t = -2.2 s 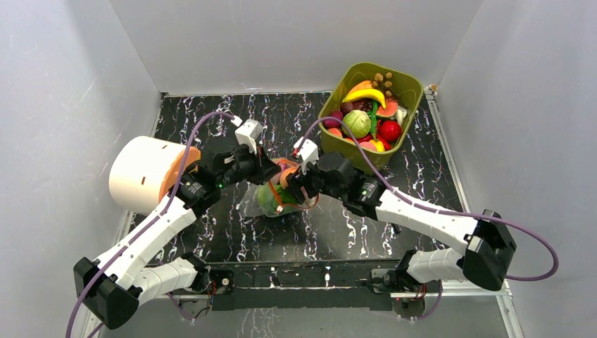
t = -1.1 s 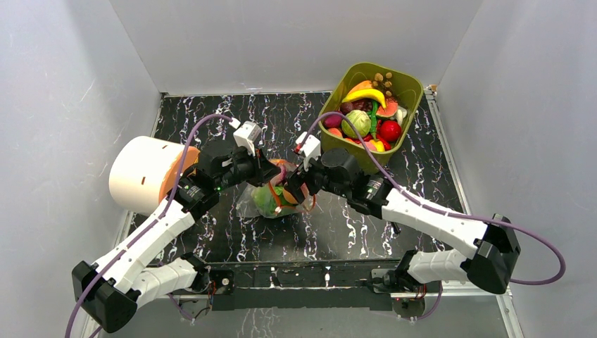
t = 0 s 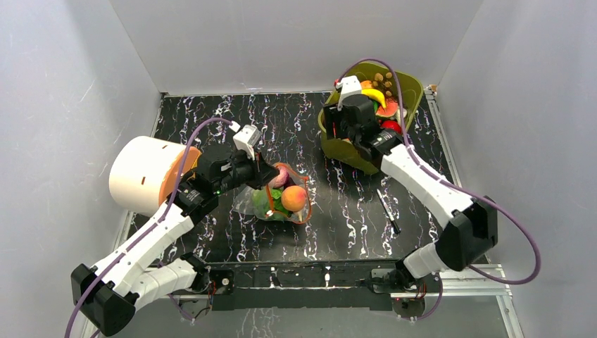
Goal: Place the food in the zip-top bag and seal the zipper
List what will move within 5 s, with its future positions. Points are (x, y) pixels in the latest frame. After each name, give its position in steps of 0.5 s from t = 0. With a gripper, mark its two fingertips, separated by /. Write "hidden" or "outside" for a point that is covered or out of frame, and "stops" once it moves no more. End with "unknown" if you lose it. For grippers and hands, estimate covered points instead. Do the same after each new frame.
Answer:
bunch of small brown longans: (383, 83) hidden hidden hidden hidden hidden (384, 78) (381, 76) (355, 92) (325, 120) (309, 148)
robot's right gripper: (329, 124)/(345, 119) (371, 94)/(385, 92) (382, 89)/(392, 86) (381, 80)/(392, 76) (384, 82)/(388, 80) (384, 80)/(387, 79) (389, 70)/(392, 68) (386, 79)/(390, 78) (347, 100)/(350, 97) (326, 128)/(328, 123) (304, 157)/(304, 151)

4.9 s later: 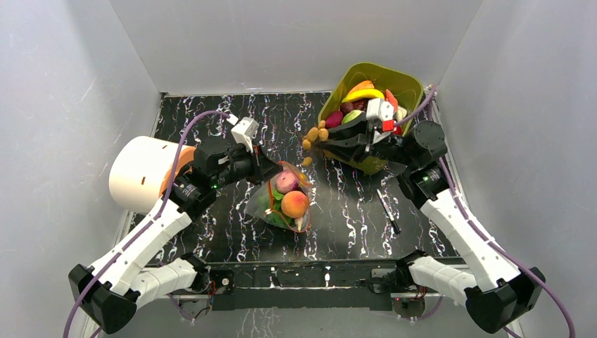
orange peach: (295, 204) (296, 207) (295, 210) (296, 212) (299, 213) (303, 208) (307, 203) (310, 196) (309, 198) (305, 208) (307, 208)
bunch of small brown longans: (313, 142) (296, 170) (292, 192) (287, 196) (290, 198) (292, 195) (295, 193) (295, 186) (295, 186) (294, 191) (295, 192)
robot's left gripper: (282, 168)/(282, 168) (283, 169)/(283, 169) (285, 171)/(285, 171) (287, 175)/(287, 175) stops
robot's right gripper: (317, 142)/(318, 138) (298, 173)/(297, 168) (293, 193)/(291, 188) (292, 198)/(290, 194) (291, 198)/(290, 194) (290, 187)/(290, 183) (291, 189)/(291, 185) (293, 182)/(293, 178) (295, 177)/(296, 173) (291, 183)/(297, 166) (311, 171)/(322, 162)

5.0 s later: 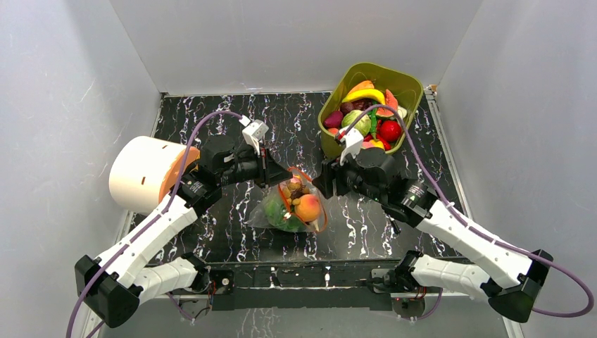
clear zip-top bag with orange zipper: (290, 203) (290, 204) (292, 200) (299, 196) (310, 193) (310, 193) (311, 191) (313, 191) stops
orange peach: (308, 207) (304, 211) (302, 206) (305, 200) (319, 196) (318, 195) (318, 193) (322, 193) stops
bunch of small brown longans: (296, 191) (296, 192) (293, 189) (296, 182) (310, 177) (309, 177) (309, 176) (312, 176) stops
green lettuce: (285, 213) (284, 211) (284, 209) (290, 208) (300, 206) (300, 206) (301, 204) (304, 204) stops
pink-purple onion: (298, 187) (298, 183) (297, 180) (304, 181) (314, 181) (312, 181) (312, 179) hidden hidden hidden hidden
yellow bell pepper: hidden (307, 182) (307, 180) (311, 177) (318, 174) stops
robot's left gripper: (292, 174)/(292, 174) (293, 174)/(293, 174) (287, 173)/(291, 178) (270, 187)/(274, 202) (274, 196)/(277, 211) (285, 200)/(288, 215) (288, 199)/(292, 214) (291, 198)/(295, 212) (297, 203)/(301, 219) (300, 206)/(304, 222) (303, 205)/(304, 207)
robot's right gripper: (313, 182)/(326, 174) (306, 193)/(315, 181) (307, 183)/(307, 183) (323, 170)/(324, 170) stops

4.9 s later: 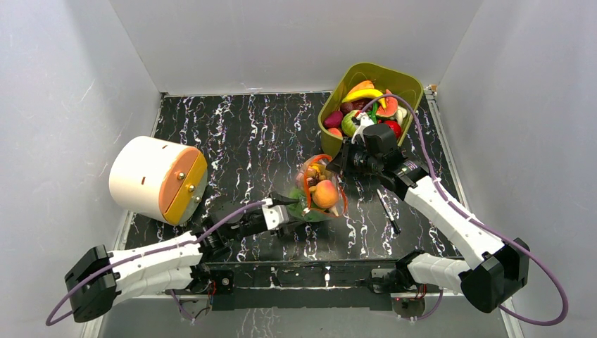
clear zip-top bag with orange zipper: (317, 191) (315, 191) (315, 194) (314, 196) (313, 198) (311, 199) (308, 196) (304, 196) (303, 198) (299, 202) (295, 205)
green lettuce: (307, 204) (304, 203) (302, 207) (301, 208) (300, 208) (298, 208) (297, 208) (293, 208) (291, 209) (287, 210) (286, 212)
pink-purple onion: hidden hidden hidden hidden (308, 183) (309, 185) hidden hidden hidden hidden (298, 190)
robot's left gripper: (301, 203)/(306, 219) (301, 205)/(301, 205) (296, 207)/(296, 207) (297, 208)/(297, 208) (296, 208)/(296, 208) (296, 209)/(296, 209) (291, 207)/(291, 207) (288, 202)/(293, 213) (294, 204)/(294, 204) (287, 205)/(287, 205) (283, 203)/(283, 203)
robot's right gripper: (327, 168)/(327, 168) (327, 168)/(331, 168) (336, 170)/(344, 157) (321, 193)/(321, 175) (299, 212)/(297, 200) (294, 215)/(293, 213) (293, 203)/(293, 202) (288, 201)/(288, 200) (286, 203)/(286, 202) (287, 205)/(287, 204) (293, 201)/(293, 200)

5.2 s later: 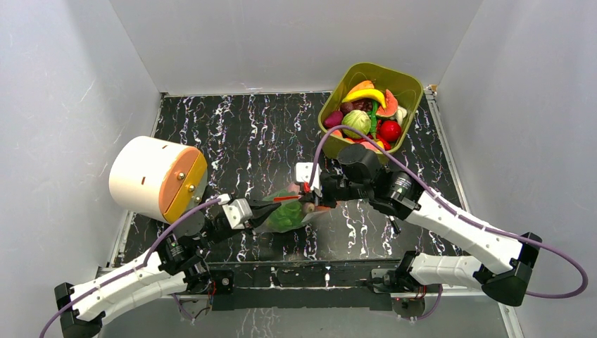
clear zip-top bag with orange zipper: (294, 205) (294, 209) (298, 209) (303, 208) (308, 208) (309, 210) (305, 211) (301, 212) (298, 212) (295, 209) (293, 208)
orange peach: (316, 201) (315, 200) (321, 199) (327, 198) (331, 199) (330, 201) (325, 203) (322, 202) (318, 201) (313, 199) (310, 197)
green lettuce: (285, 213) (288, 215) (294, 213) (299, 211) (304, 210) (303, 214) (299, 218) (294, 218) (291, 217) (289, 215) (286, 215)
robot's left gripper: (280, 201)/(280, 201) (284, 194)/(290, 207) (291, 198)/(291, 198) (278, 187)/(278, 187) (273, 187)/(276, 190) (283, 183)/(292, 202) (296, 198)/(297, 200) (288, 195)/(288, 195) (283, 194)/(283, 194) (278, 194)/(278, 194) (272, 192)/(272, 192)
robot's right gripper: (299, 199)/(299, 198) (300, 196)/(300, 195) (298, 198)/(298, 197) (303, 186)/(303, 186) (310, 189)/(310, 188) (309, 193)/(309, 193) (304, 197)/(304, 196) (301, 194)/(301, 194) (302, 193)/(301, 192) (309, 191)/(309, 190) (315, 187)/(315, 186)

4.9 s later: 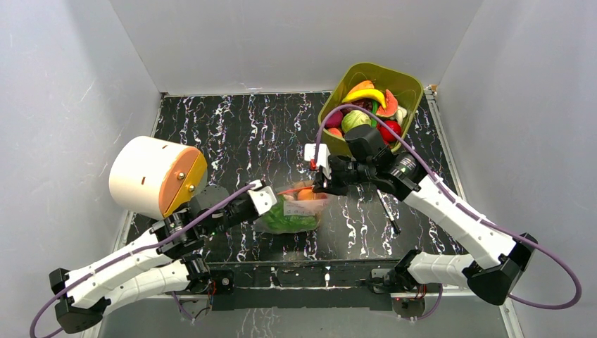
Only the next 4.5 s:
clear zip-top bag with orange zipper: (294, 208) (292, 207) (294, 203) (300, 202) (316, 207) (303, 196) (292, 192) stops
orange peach: (311, 198) (309, 195) (310, 191) (316, 191) (329, 190) (313, 172) (299, 167) (292, 167) stops
green lettuce: (287, 215) (285, 214) (288, 212) (296, 211) (315, 219) (303, 205) (292, 201) stops
yellow bell pepper: hidden (314, 214) (315, 210) (326, 208) (345, 209) (332, 202) (324, 201) (320, 198) stops
robot's left gripper: (275, 193)/(275, 193) (270, 192)/(270, 192) (270, 191)/(270, 191) (280, 196)/(280, 196) (296, 202)/(296, 202) (276, 182)/(276, 182) (260, 175)/(264, 175) (245, 156)/(272, 158) (234, 145)/(261, 146) unknown
robot's right gripper: (313, 189)/(313, 188) (322, 181)/(322, 180) (332, 177)/(332, 176) (341, 177)/(341, 176) (334, 171)/(336, 168) (323, 163)/(342, 145) (323, 164)/(347, 145) (327, 161)/(353, 154) (337, 152)/(364, 151) unknown

